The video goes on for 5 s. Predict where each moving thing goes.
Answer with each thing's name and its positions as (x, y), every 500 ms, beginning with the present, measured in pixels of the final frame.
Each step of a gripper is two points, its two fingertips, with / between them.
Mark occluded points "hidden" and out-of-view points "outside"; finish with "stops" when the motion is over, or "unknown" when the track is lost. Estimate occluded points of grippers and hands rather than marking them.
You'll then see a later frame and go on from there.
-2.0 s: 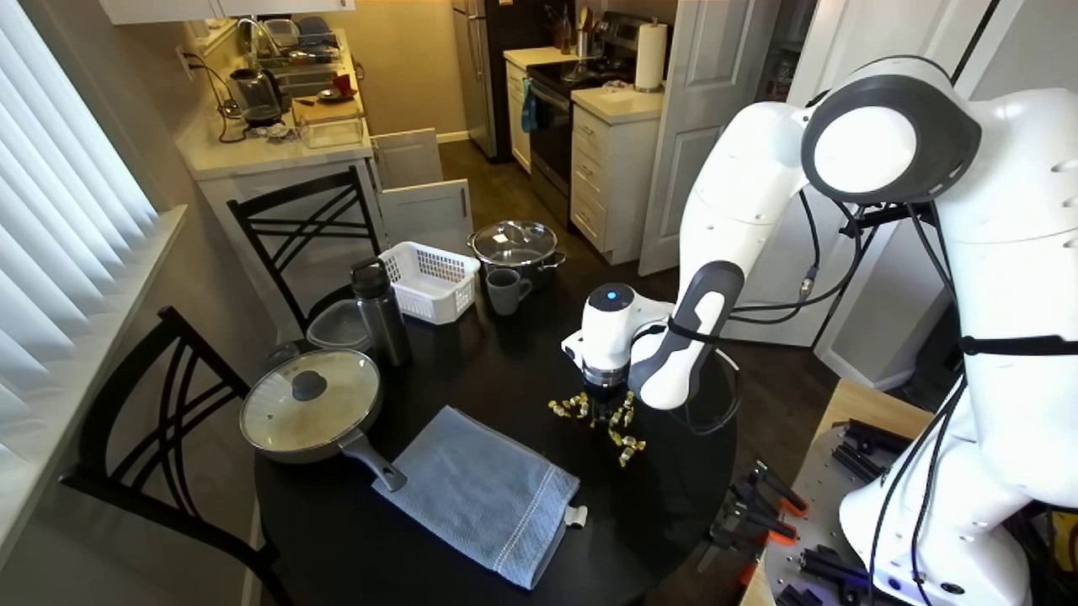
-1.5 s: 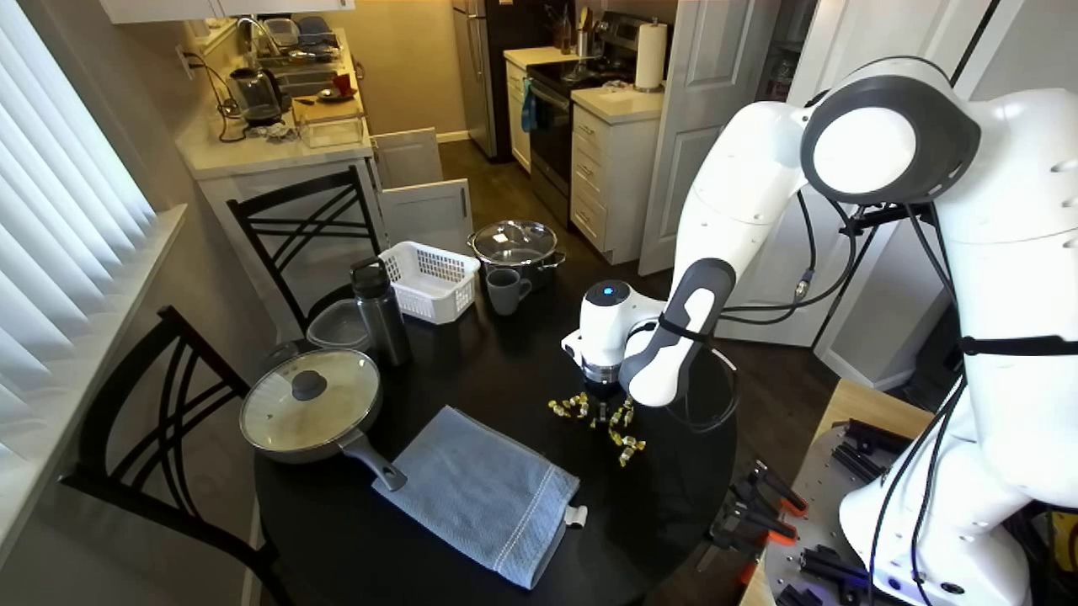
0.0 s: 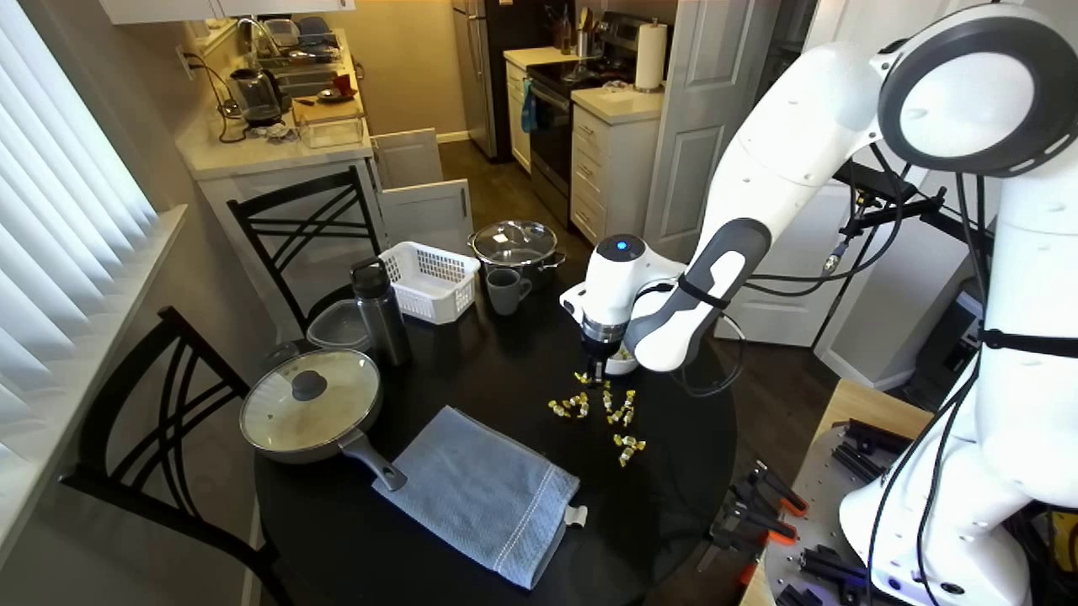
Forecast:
yellow wrapped candy: (591, 380) (613, 346) (630, 320) (619, 344) (619, 349) (620, 350) hidden hidden hidden hidden hidden
gripper: (592, 375)/(592, 387) (623, 320)/(622, 332) (632, 311)/(630, 323) (625, 314)/(622, 326) (617, 310)/(612, 335) (601, 321)/(596, 360) (587, 366)/(587, 404) (594, 380)/(600, 415) (586, 373)/(593, 405) (573, 385)/(583, 416) (568, 391)/(577, 414)

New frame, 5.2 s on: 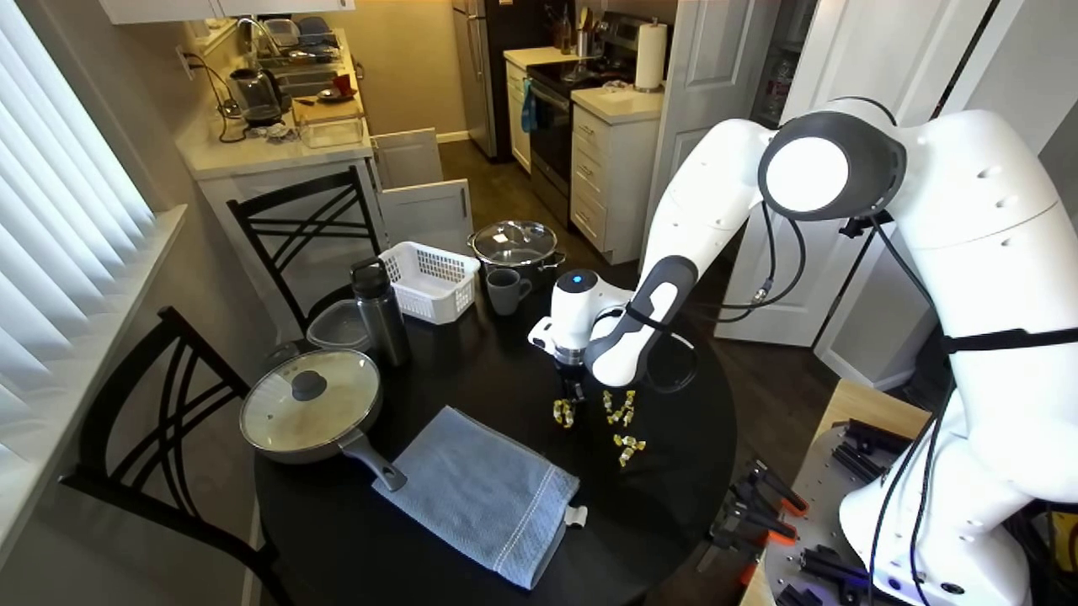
yellow wrapped candy: (576, 396) (575, 392) (574, 390) (574, 389) (573, 389) (573, 389) (573, 389) (571, 389) (564, 379) (562, 350) (591, 313)
gripper: (568, 393)/(574, 410) (566, 402)/(567, 405) (560, 389)/(561, 392) (560, 376)/(563, 382) (571, 367)/(578, 390) (580, 372)/(588, 404) (587, 377)/(591, 400) (587, 385)/(588, 392) (581, 387)/(581, 388) (570, 348)/(570, 348) (625, 298)/(625, 298)

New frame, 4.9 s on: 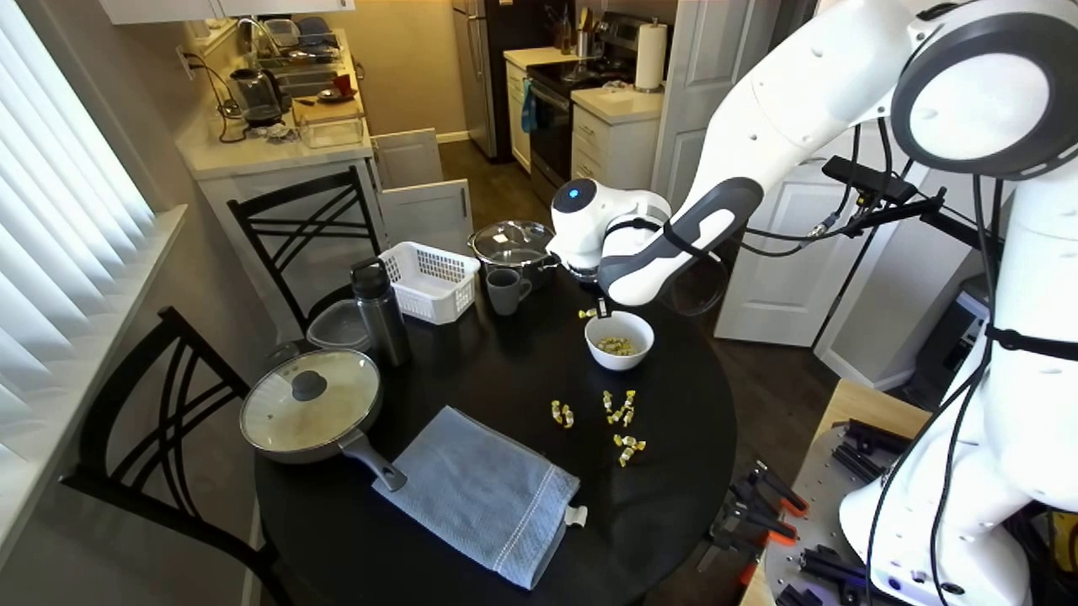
yellow wrapped candy: (591, 313) hidden hidden (623, 347) hidden hidden hidden hidden hidden hidden (623, 347)
gripper: (607, 310)/(607, 310) (653, 283)/(654, 283) (648, 282)/(652, 297) (604, 312)/(615, 344) (588, 361)/(600, 397) (568, 386)/(588, 419) (555, 399)/(582, 428) (536, 398)/(565, 423) (534, 407)/(566, 427) stops

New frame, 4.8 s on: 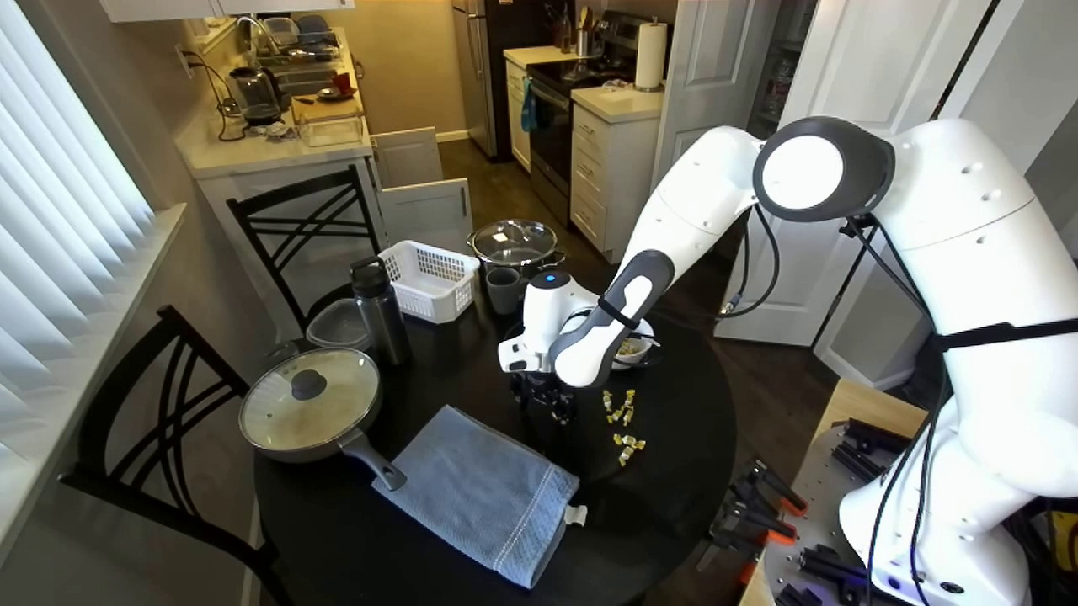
gripper: (526, 410)/(559, 428) (532, 409)/(567, 423) (536, 415)/(575, 422) (542, 409)/(581, 412) (556, 401)/(595, 402) (554, 403)/(593, 405) (555, 413)/(585, 415) (564, 418)/(575, 419) (565, 412)/(565, 412) (555, 394)/(572, 398) (559, 385)/(592, 398)

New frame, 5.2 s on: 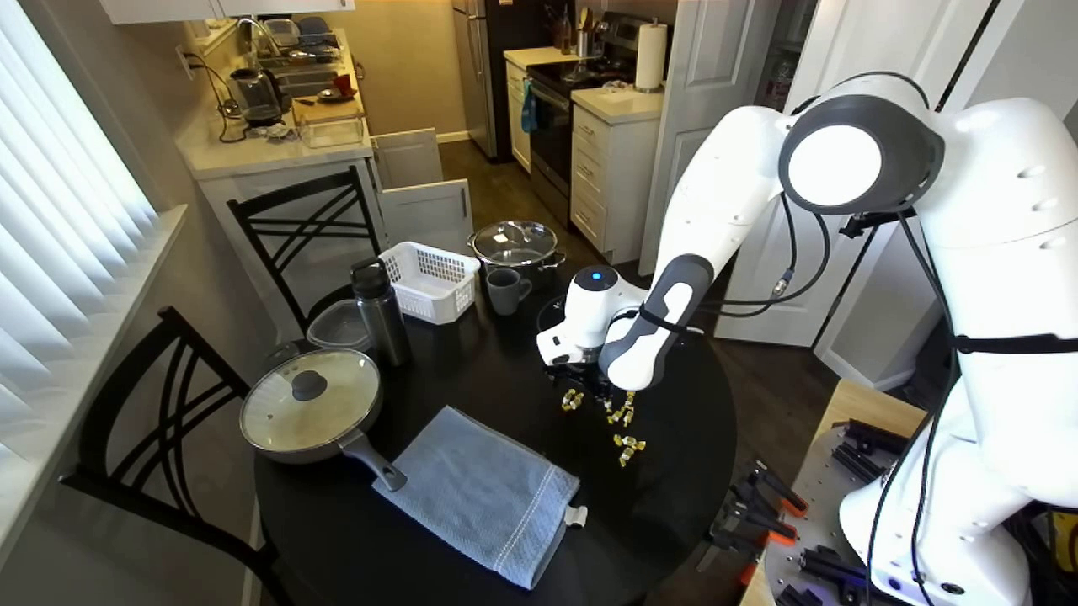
yellow wrapped candy: (568, 399) (568, 399) (568, 399) (565, 398) (557, 363) (587, 346) hidden hidden hidden hidden hidden
yellow wrapped candy: (574, 401) (574, 401) (572, 401) (568, 399) (560, 365) (591, 346) hidden hidden hidden hidden hidden
gripper: (558, 386)/(593, 402) (559, 391)/(591, 411) (564, 401)/(580, 412) (564, 400)/(574, 408) (550, 365)/(560, 375) (581, 319)/(590, 330) (608, 322)/(616, 332) (592, 327)/(610, 352) (571, 364)/(596, 394) (578, 390)/(610, 414) (575, 392)/(612, 411)

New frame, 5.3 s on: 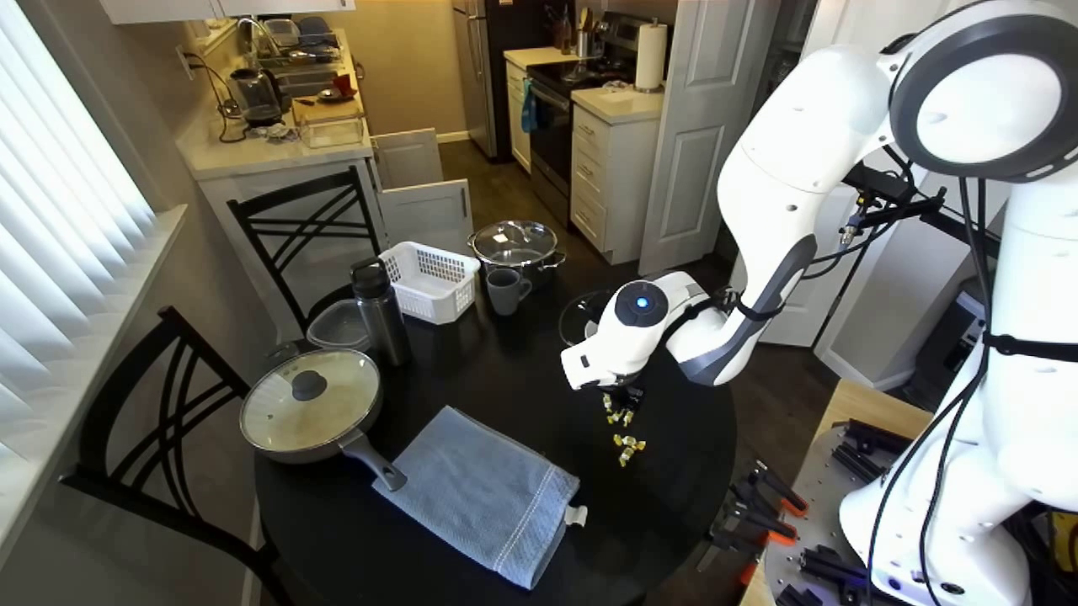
yellow wrapped candy: (628, 414) (628, 414) (628, 414) (628, 414) (628, 414) (628, 414) (624, 414) (615, 411) (610, 407) (608, 382) (617, 330)
gripper: (579, 388)/(617, 408) (600, 392)/(637, 415) (597, 398)/(636, 420) (602, 404)/(642, 420) (609, 406)/(648, 421) (602, 409)/(640, 424) (604, 416)/(626, 425) (607, 417)/(615, 421) (600, 421)/(608, 424) (598, 391)/(606, 395) (612, 333)/(620, 338)

